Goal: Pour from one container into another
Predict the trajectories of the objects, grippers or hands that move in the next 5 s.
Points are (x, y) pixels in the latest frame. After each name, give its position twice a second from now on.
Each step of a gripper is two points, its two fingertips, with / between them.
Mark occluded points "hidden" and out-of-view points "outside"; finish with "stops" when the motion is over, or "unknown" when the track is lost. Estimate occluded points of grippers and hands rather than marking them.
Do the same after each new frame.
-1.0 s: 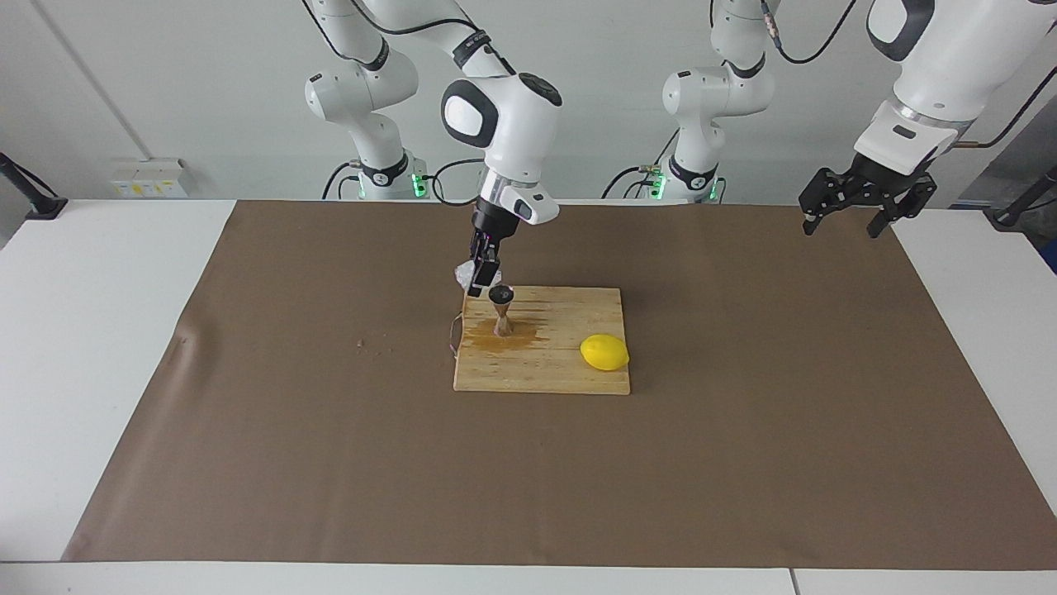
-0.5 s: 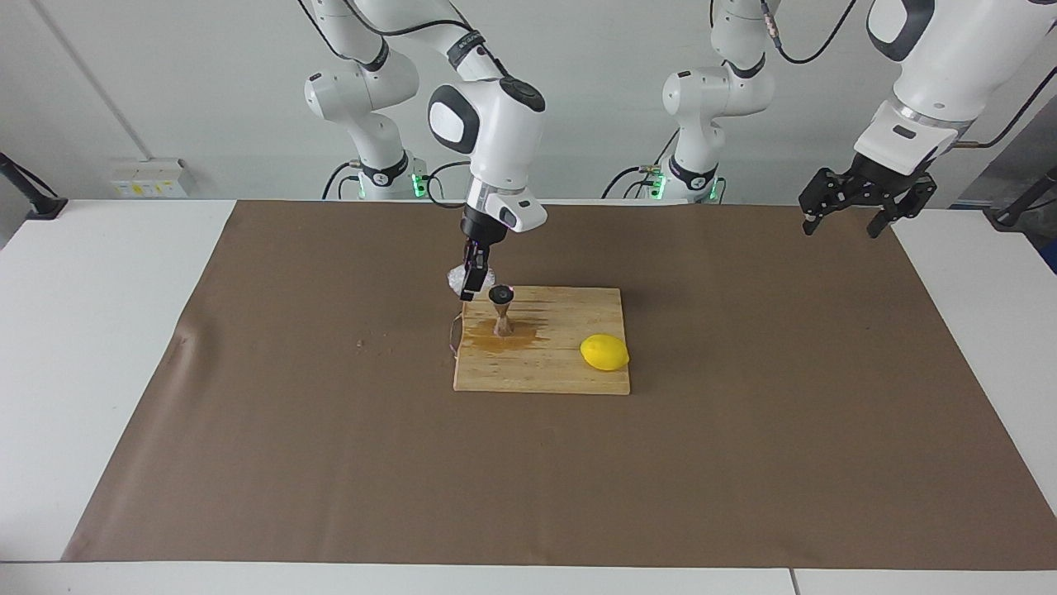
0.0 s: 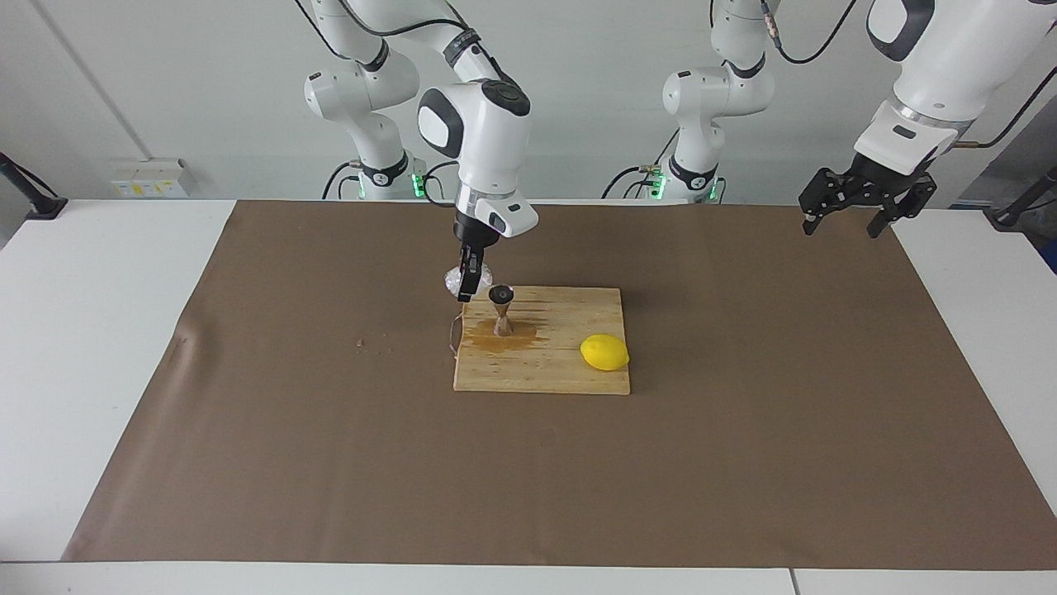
small white translucent cup: (467, 281) (439, 289) (418, 296) (391, 303) (358, 309) (338, 315) (332, 321) stops
robot's right gripper: (458, 304)/(459, 286) (435, 311)/(437, 291) (413, 319)/(416, 298) (387, 326)/(391, 304) (355, 333)/(358, 312) (345, 336)/(347, 317) (337, 342)/(340, 322) (338, 340)/(341, 321) (334, 340)/(337, 322) (334, 338)/(338, 319) (329, 343)/(336, 309)

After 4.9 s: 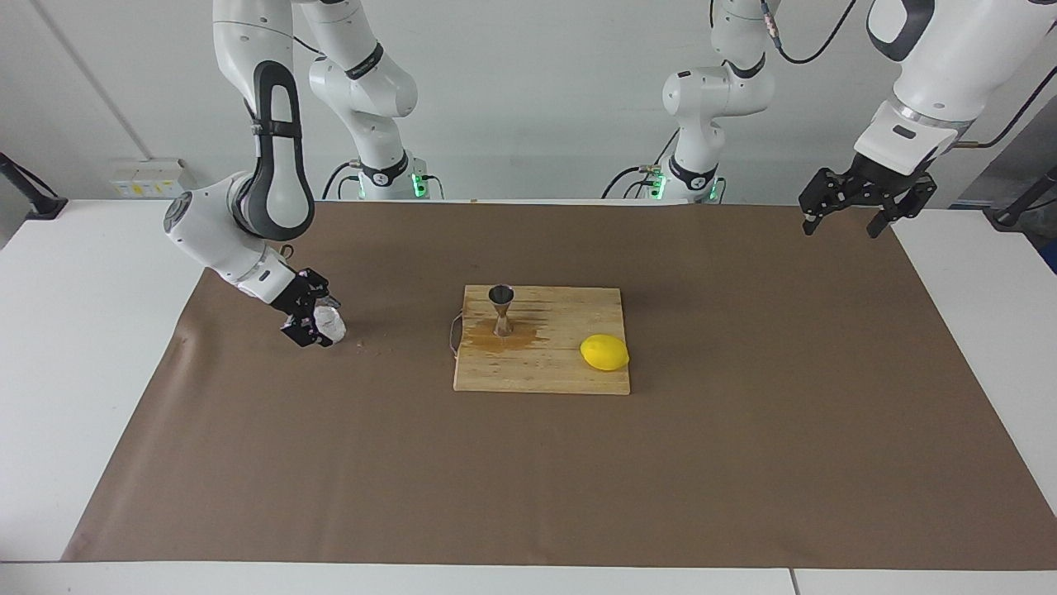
robot's right gripper: (329, 343)/(337, 309) (322, 331)/(332, 297) (304, 315)/(324, 278) (271, 303)/(313, 266) (277, 276)/(336, 254) (267, 234)/(328, 233) (274, 219)/(333, 224) (259, 213)/(316, 219) (254, 215)/(312, 220) (250, 209)/(309, 215) (242, 206)/(301, 212)

